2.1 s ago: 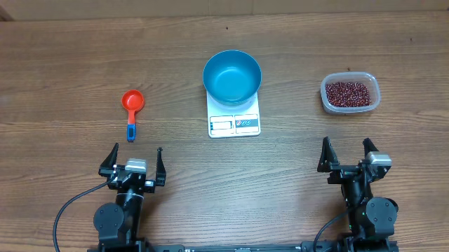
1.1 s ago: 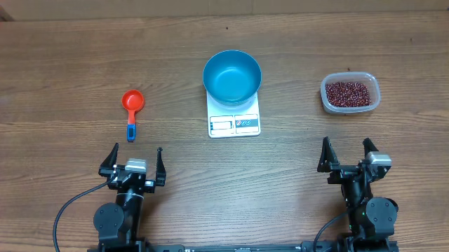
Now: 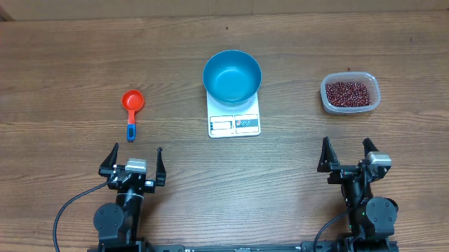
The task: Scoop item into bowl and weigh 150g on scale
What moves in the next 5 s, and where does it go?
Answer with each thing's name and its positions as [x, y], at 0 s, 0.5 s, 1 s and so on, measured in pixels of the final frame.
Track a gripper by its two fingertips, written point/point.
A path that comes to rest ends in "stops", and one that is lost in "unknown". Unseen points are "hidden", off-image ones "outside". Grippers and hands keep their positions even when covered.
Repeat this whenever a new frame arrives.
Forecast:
red scoop with blue handle tip: [132, 111] [132, 111] [132, 111] [132, 111] [132, 111] [132, 111] [132, 111] [132, 111] [133, 110] [137, 95] [141, 63]
robot's left gripper: [119, 145]/[158, 149] [119, 144]/[158, 149] [119, 144]/[158, 149] [118, 140]/[157, 145] [113, 98]/[154, 107] [119, 59]/[156, 66] [126, 86]/[150, 83] [114, 98]/[133, 94] [122, 101]/[135, 98] [131, 96]/[131, 96] [119, 58]/[119, 58]

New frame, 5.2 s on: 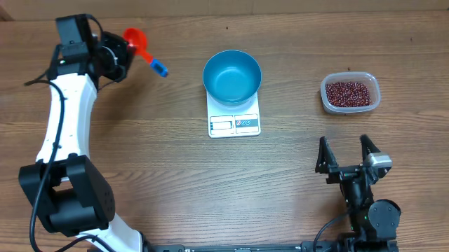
red scoop with blue handle tip: [142, 48] [182, 47] [217, 48] [251, 49] [256, 53] [260, 58] [262, 62] [264, 63] [266, 64] [287, 66] [317, 67]
robot's left gripper: [136, 51]/[136, 50] [184, 38]/[184, 38] [236, 33]/[236, 33] [242, 50]/[242, 50] [244, 64]/[244, 64] [253, 69]/[253, 68] [255, 71]/[255, 70] [255, 72]/[255, 70] [252, 79]/[256, 62] [211, 50]/[215, 45] [225, 63]/[226, 63]
robot's right gripper: [323, 140]/[360, 136] [303, 149]/[337, 133] [290, 112]/[317, 98] [284, 83]/[307, 73] [275, 73]/[292, 72] [269, 70]/[283, 71] [266, 73]/[275, 74] [269, 73]/[272, 73] [270, 73]/[270, 73] [295, 75]/[295, 75] [323, 74]/[323, 74]

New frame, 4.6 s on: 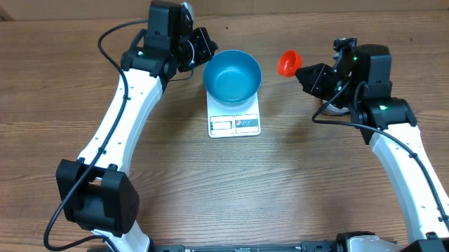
red scoop with blue handle tip: [295, 67] [325, 67] [325, 70] stops
robot's left gripper: [216, 47]/[216, 47] [228, 71]/[229, 71] [243, 123]/[243, 123] [244, 124]/[244, 124] [244, 125]/[244, 125] [239, 122]/[239, 122] stops
robot's right gripper: [299, 75]/[299, 75] [328, 74]/[328, 74] [328, 77]/[328, 77] stops

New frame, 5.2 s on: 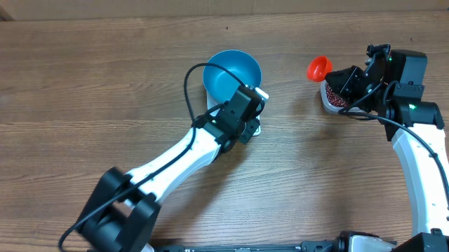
red scoop with blue handle tip: [325, 71] [325, 71] [325, 71] [325, 71] [325, 71] [325, 71] [325, 71] [325, 71] [325, 72] [326, 76] [328, 82]
robot's left gripper: [243, 116]/[243, 116] [230, 96]/[232, 98] [194, 104]/[206, 115] [186, 98]/[214, 125] [180, 95]/[206, 123] [182, 97]/[208, 122] stops
robot's right gripper: [328, 79]/[328, 79] [328, 78]/[328, 78] [328, 78]/[328, 78] [328, 78]/[328, 78] [328, 78]/[328, 78] [328, 78]/[328, 78] [328, 78]/[328, 78] [328, 78]/[328, 78] [328, 78]/[328, 78] [327, 82]/[327, 82] [327, 96]/[327, 96]

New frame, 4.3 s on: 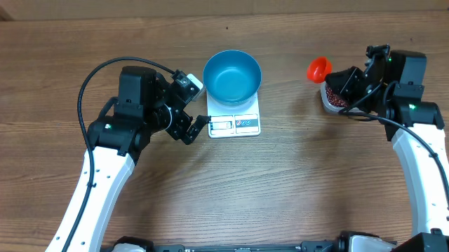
red scoop with blue handle tip: [325, 73] [327, 80] [329, 86] [331, 92] [331, 92] [348, 76] [377, 50] [370, 66] [362, 84] [360, 84] [356, 88]
robot's right gripper: [327, 80]/[327, 80] [326, 89]/[326, 89] [329, 98]/[329, 98] [333, 98]/[333, 98] [333, 98]/[333, 98] [342, 89]/[342, 89] [377, 58]/[377, 58] [372, 74]/[372, 74] [363, 88]/[363, 88] stops

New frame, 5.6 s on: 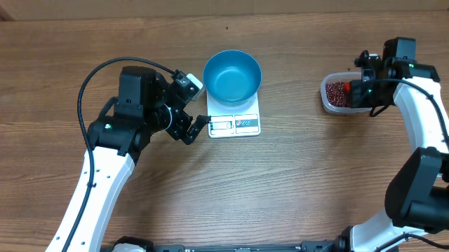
red scoop with blue handle tip: [351, 93] [352, 93] [364, 92] [358, 85] [351, 77] [300, 70] [256, 69] hidden hidden hidden [306, 59]
robot's right gripper: [351, 99]/[351, 99] [347, 99]/[347, 99] [370, 96]/[370, 96] [379, 90]/[379, 90] [366, 83]/[366, 83] [309, 75]/[309, 75] [261, 74]/[261, 74] [246, 77]/[246, 77] [243, 72]/[243, 72] [245, 74]/[245, 74] [289, 69]/[289, 69]

